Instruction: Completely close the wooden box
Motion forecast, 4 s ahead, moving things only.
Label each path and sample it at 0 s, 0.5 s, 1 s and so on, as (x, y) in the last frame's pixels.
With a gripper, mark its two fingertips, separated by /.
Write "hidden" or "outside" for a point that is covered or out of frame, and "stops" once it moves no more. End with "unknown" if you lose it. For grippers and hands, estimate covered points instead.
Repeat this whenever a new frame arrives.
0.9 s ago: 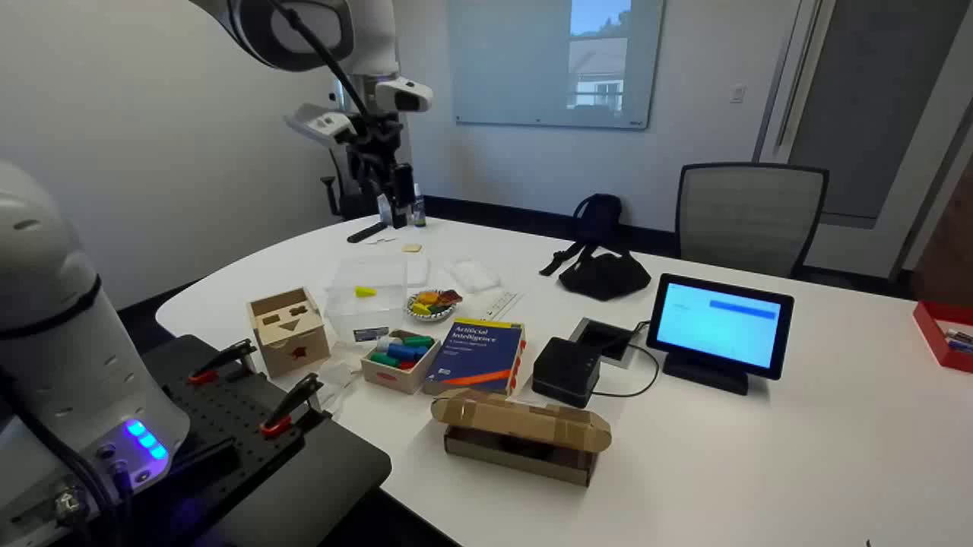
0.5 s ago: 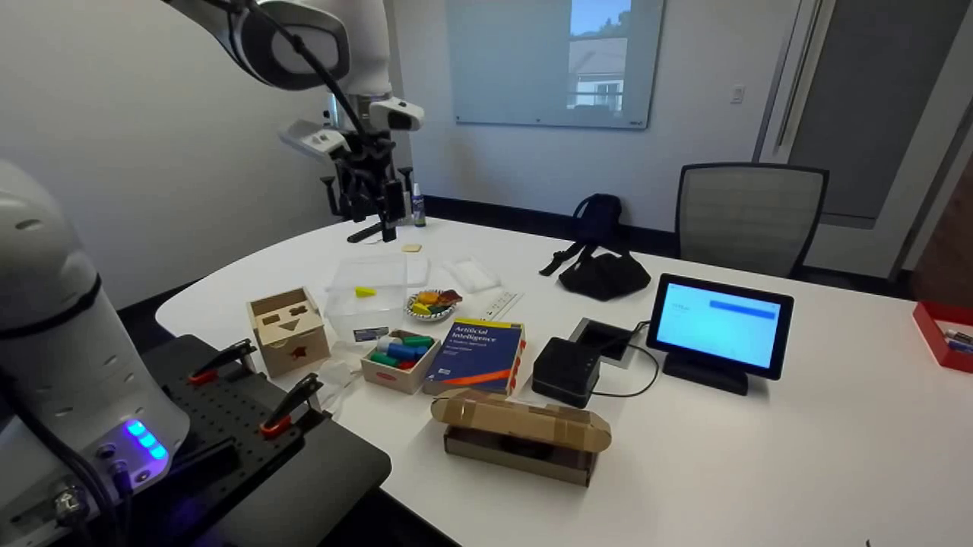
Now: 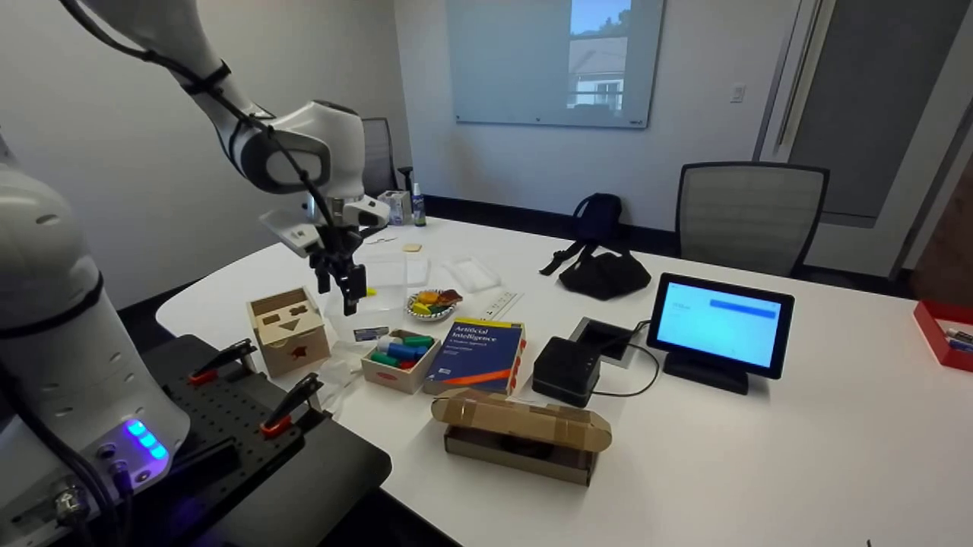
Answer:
gripper: (352, 312)/(326, 293) (330, 343)/(308, 322) (322, 362)/(300, 341) (317, 366)/(296, 346) (317, 360)/(294, 339) (307, 359)/(284, 337) (301, 354)/(278, 331) (316, 353)/(292, 332) (339, 281)/(311, 263)

